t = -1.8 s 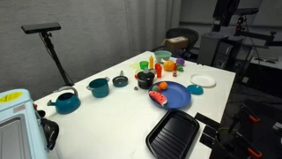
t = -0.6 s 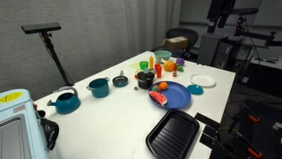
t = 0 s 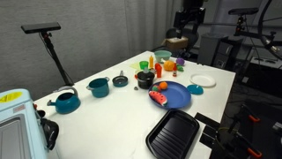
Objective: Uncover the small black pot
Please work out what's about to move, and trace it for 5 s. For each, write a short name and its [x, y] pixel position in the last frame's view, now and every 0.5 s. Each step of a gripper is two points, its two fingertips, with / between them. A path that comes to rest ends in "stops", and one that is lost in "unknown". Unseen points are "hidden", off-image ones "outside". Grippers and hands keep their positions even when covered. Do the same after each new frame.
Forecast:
gripper: [193, 34]/[180, 38] [183, 35]/[169, 39] [183, 37]/[169, 40] [178, 44]/[162, 46] [167, 50]/[153, 51] [158, 53]/[144, 53] [156, 58]/[145, 57] [156, 63]/[144, 63] [156, 68]/[144, 69] [154, 67]/[142, 68] [154, 66]/[142, 68]

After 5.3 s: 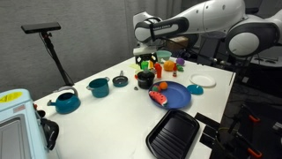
black pot lid with grey knob: [146, 74] [146, 74] [146, 74] [146, 74] [144, 71] [143, 67] [147, 60] [148, 53] [149, 52] [150, 53] [155, 54]
gripper: [154, 67]/[142, 68] [154, 70]/[143, 71] [151, 70]/[145, 71] [150, 70]/[146, 70] [148, 68]/[144, 68] [146, 63]/[143, 63] [153, 58]/[150, 58] [156, 50]/[152, 49] [156, 49]/[152, 49] [156, 50]/[152, 50] [161, 51]/[158, 51]

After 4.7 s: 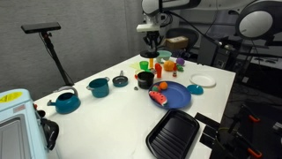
black pot lid with grey knob: [150, 53] [158, 54] [170, 62] [181, 73] [184, 75] [183, 73] [181, 74] [178, 76] [178, 79] stops
gripper: [157, 51]/[153, 51] [164, 51]/[161, 52] [176, 59]/[173, 60] [190, 70]/[186, 71] [193, 75]/[189, 74] [192, 71]/[189, 69] [191, 72]/[187, 70] [186, 74]/[183, 73] [187, 77]/[184, 76] [188, 77]/[183, 76] [190, 75]/[180, 72]

